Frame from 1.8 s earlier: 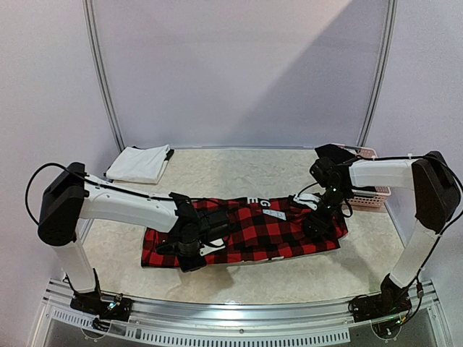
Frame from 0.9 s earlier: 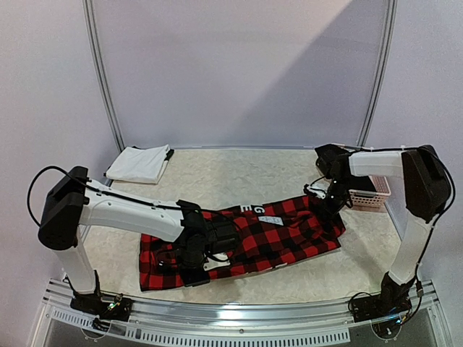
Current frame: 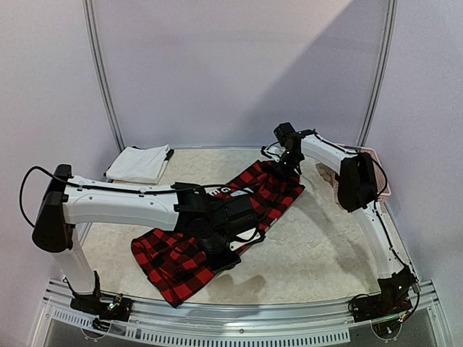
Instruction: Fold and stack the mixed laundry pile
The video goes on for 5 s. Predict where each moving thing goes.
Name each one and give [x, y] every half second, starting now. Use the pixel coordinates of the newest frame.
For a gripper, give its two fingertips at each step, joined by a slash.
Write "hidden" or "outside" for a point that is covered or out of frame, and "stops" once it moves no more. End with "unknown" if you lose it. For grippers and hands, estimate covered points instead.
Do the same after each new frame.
red and black plaid shirt: [216, 230] [216, 230] [216, 230] [216, 229] [218, 223] [219, 221] [237, 228] [240, 229] stops
robot's left gripper: [224, 255]/[231, 269] [203, 264]/[213, 277] [197, 269]/[208, 281] [209, 270]/[220, 282] [212, 269]/[224, 282] [213, 280]/[222, 289] [272, 284]/[273, 285] [292, 263]/[300, 278] [215, 238]/[219, 257] [187, 265]/[187, 283] [180, 241]/[186, 264]
robot's right gripper: [277, 177]/[284, 170] [288, 177]/[304, 172] [283, 200]/[296, 203] [288, 199]/[288, 199] [273, 182]/[276, 182] [281, 189]/[294, 191] [309, 178]/[322, 177] [336, 168]/[357, 162] [320, 215]/[326, 191] [291, 272]/[284, 247] [268, 288]/[260, 271]

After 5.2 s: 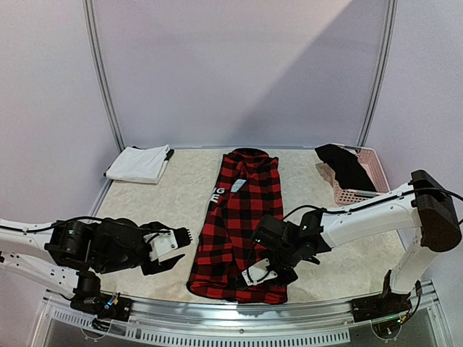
red and black plaid shirt: [243, 230] [243, 230] [243, 230] [243, 230] [243, 230] [243, 230] [243, 229] [243, 225] [247, 212] [250, 203] [250, 197]
robot's left gripper: [176, 232]/[183, 255] [181, 240]/[187, 262] [191, 249]/[194, 272] [195, 234]/[199, 254] [207, 274]/[202, 295] [203, 279]/[195, 300] [209, 278]/[204, 291] [205, 279]/[205, 280] [212, 251]/[212, 251] [215, 216]/[215, 216] [222, 190]/[222, 190]
robot's right gripper: [264, 286]/[260, 278] [271, 281]/[270, 280] [279, 293]/[272, 278] [301, 224]/[303, 207] [287, 283]/[280, 262] [283, 307]/[271, 281] [277, 304]/[268, 281] [275, 278]/[275, 277] [284, 249]/[284, 248] [287, 209]/[287, 208] [282, 183]/[282, 182]

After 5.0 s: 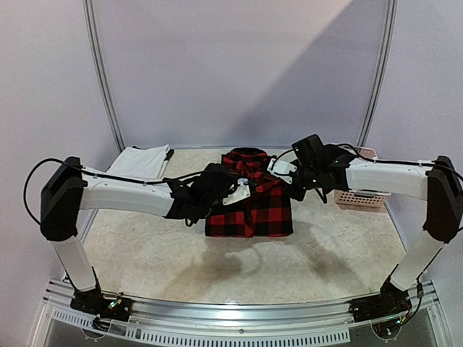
red and black plaid shirt: [250, 197] [250, 194] [250, 191] [252, 186] [254, 183] [253, 182] [253, 182] [253, 182] [256, 186] [261, 192] [264, 197]
robot's left gripper: [221, 190]/[222, 190] [223, 181]/[223, 181] [224, 183]/[224, 184] [228, 176]/[228, 177] [224, 167]/[226, 170] [212, 151]/[222, 166] [197, 170]/[217, 171] [218, 199]/[233, 195] [220, 203]/[232, 201] [203, 205]/[218, 205] [205, 183]/[219, 179]
robot's right gripper: [282, 183]/[282, 182] [277, 182]/[277, 181] [275, 179]/[275, 178] [278, 174]/[278, 173] [276, 167]/[278, 165] [281, 168]/[290, 157] [284, 187]/[295, 179] [290, 203]/[299, 202] [292, 213]/[293, 213] [303, 232]/[308, 233] [304, 204]/[311, 200]

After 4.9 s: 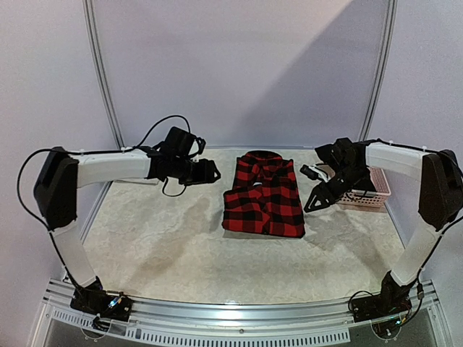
robot's left gripper: [203, 179]/[219, 177] [213, 193]/[226, 188] [224, 195]/[228, 193] [221, 195]/[229, 190] [229, 188]/[229, 188] [238, 166]/[238, 166] [230, 181]/[236, 178] [244, 170]/[246, 170] [247, 214]/[248, 214] [242, 209]/[248, 209] [238, 201]/[242, 216]
robot's right gripper: [305, 210]/[312, 208] [290, 181]/[299, 178] [288, 190]/[295, 188] [288, 188]/[295, 186] [291, 184]/[292, 184] [299, 178]/[299, 178] [295, 178]/[302, 176] [298, 175]/[302, 174] [281, 223]/[283, 223] [282, 221]/[286, 222] [304, 210]/[309, 199]

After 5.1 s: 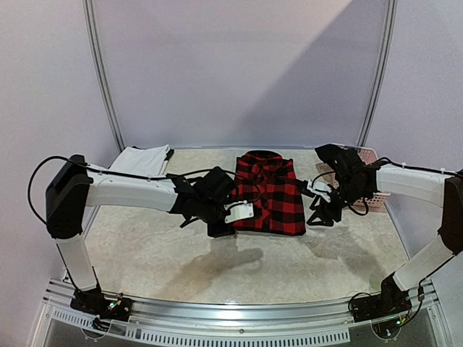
robot's left gripper: [233, 218]/[234, 233] [235, 220]/[235, 235] [238, 211]/[238, 228] [241, 224]/[241, 236] [241, 228]/[240, 231] [239, 224]/[239, 225] [249, 203]/[249, 204] [245, 167]/[246, 168] [226, 152]/[239, 166] [254, 186]/[255, 209] [264, 197]/[264, 220]
robot's right gripper: [308, 223]/[311, 208] [301, 230]/[301, 211] [300, 235]/[299, 216] [299, 237]/[298, 218] [294, 231]/[294, 229] [302, 228]/[302, 227] [309, 224]/[309, 223] [295, 171]/[296, 170] [292, 162]/[300, 153] [299, 184]/[306, 172] [299, 186]/[305, 173]

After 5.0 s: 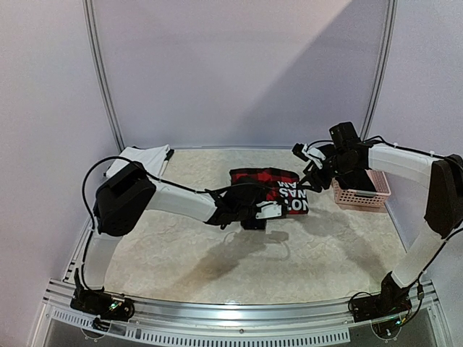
red and black plaid shirt: [268, 192] [268, 189] [275, 200] [268, 210] [254, 201] [235, 186] [230, 183] [234, 185] [242, 195] stops
robot's left gripper: [264, 197]/[264, 220] [262, 199]/[262, 203] [266, 182]/[266, 184] [260, 193]/[260, 195] [264, 178]/[265, 180] [208, 187]/[215, 182] [194, 178]/[207, 167] [212, 190]/[214, 188] [269, 212]/[288, 198] [198, 137]/[226, 138] [197, 190]/[218, 186]
robot's right gripper: [299, 186]/[305, 173] [301, 184]/[307, 172] [310, 202]/[314, 183] [305, 224]/[306, 199] [311, 198]/[316, 172] [315, 193]/[321, 169] [312, 198]/[318, 175] [311, 204]/[316, 182] [311, 203]/[316, 181] [303, 204]/[310, 187] [303, 207]/[310, 190]

